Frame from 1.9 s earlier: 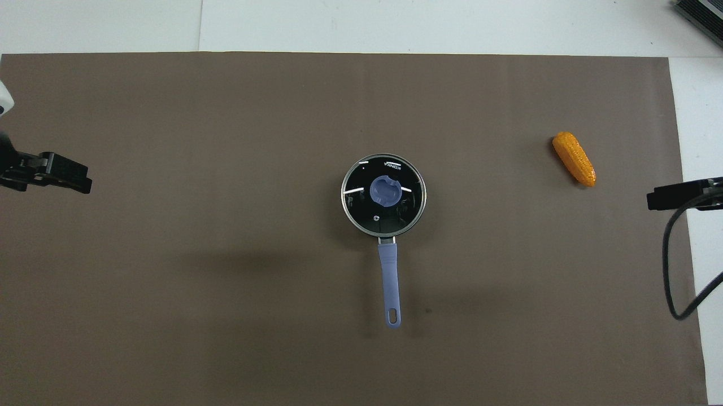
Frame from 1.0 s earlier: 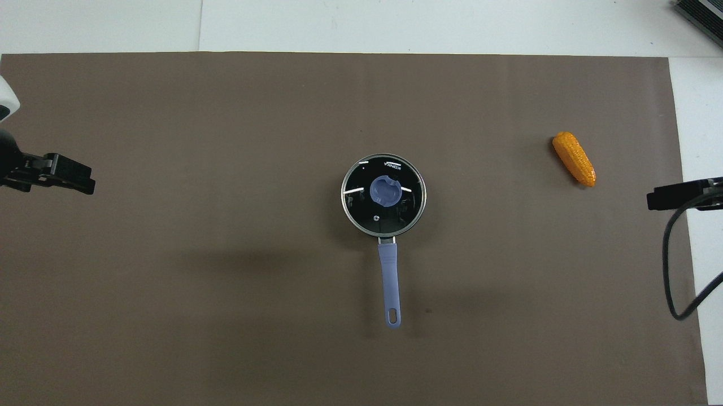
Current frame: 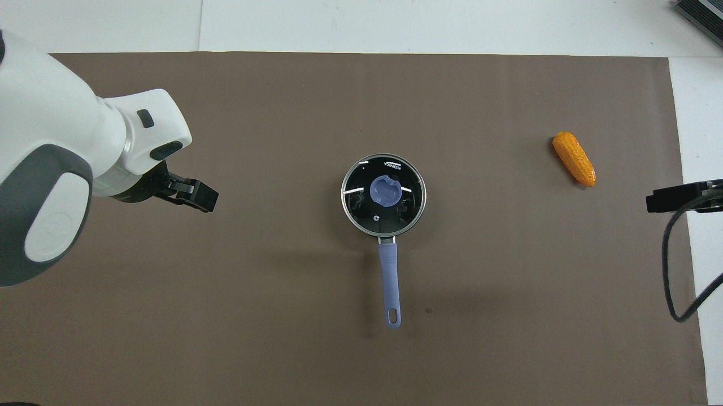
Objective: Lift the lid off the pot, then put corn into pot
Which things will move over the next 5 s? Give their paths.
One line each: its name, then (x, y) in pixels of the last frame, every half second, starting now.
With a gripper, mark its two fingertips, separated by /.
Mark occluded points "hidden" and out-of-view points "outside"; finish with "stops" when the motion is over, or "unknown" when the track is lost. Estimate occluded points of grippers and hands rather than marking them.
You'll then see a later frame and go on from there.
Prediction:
glass lid with blue knob: (384, 195) (384, 195) (384, 195) (384, 195) (384, 195) (384, 195) (384, 195) (384, 195) (381, 192) (368, 180) (305, 159)
robot's left gripper: (202, 203)/(147, 189) (258, 204)/(205, 189) (329, 203)/(279, 198) (368, 199)/(322, 201) (390, 182)/(344, 189) (406, 185)/(362, 191) (410, 190)/(366, 194) (402, 191)/(367, 193) (399, 189)/(369, 191) (381, 171)/(348, 175) (312, 152)/(279, 151)
robot's right gripper: (721, 199)/(654, 204) (722, 199)/(655, 203) outside/(655, 203) (707, 196)/(643, 203) (646, 154)/(593, 167) (613, 134)/(575, 157) (589, 138)/(563, 165) (581, 138)/(556, 165) (576, 143)/(557, 164) (571, 150)/(561, 160) (589, 149)/(576, 157)

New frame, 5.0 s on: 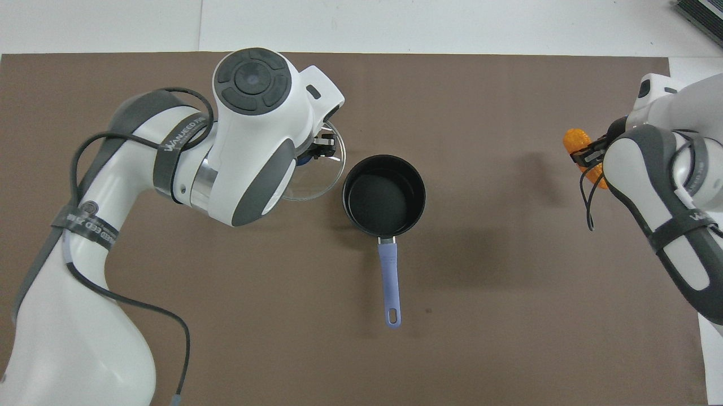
glass lid with blue knob: (303, 158) (239, 147) (190, 145) (156, 172) (149, 201) (149, 218) stops
yellow corn cob: (587, 159) (580, 171) (515, 181) (439, 190) (401, 196) (384, 198) stops
robot's left gripper: (309, 152)/(277, 150) (244, 144)/(213, 139) (201, 138)/(170, 133) (163, 165)/(133, 161) (159, 208)/(131, 204) (155, 218)/(126, 213) (156, 201)/(116, 195) (146, 172)/(100, 170) (105, 170)/(50, 168) (83, 198)/(23, 197) (78, 200)/(17, 199)
robot's right gripper: (591, 149)/(577, 157) (593, 161)/(576, 166) (525, 172)/(506, 174) (443, 186)/(425, 187) (405, 194)/(388, 196) (392, 196)/(377, 199) (396, 192)/(381, 194) (393, 188)/(378, 190) (407, 185)/(368, 190) (494, 162)/(446, 163) (599, 170)/(544, 173)

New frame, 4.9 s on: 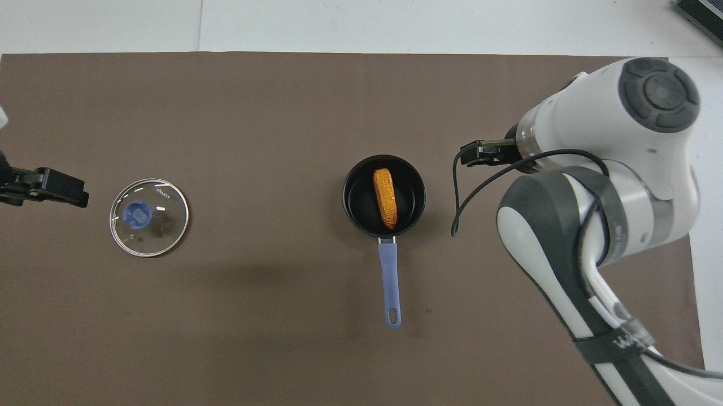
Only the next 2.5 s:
robot's left gripper: (78, 200)/(17, 199) (80, 199)/(18, 199) (75, 192)/(12, 191) stops
robot's right gripper: (588, 167)/(533, 170) (677, 188)/(614, 190) (690, 196)/(626, 198) (708, 194)/(642, 196) (708, 194)/(642, 197) (709, 200)/(642, 204)

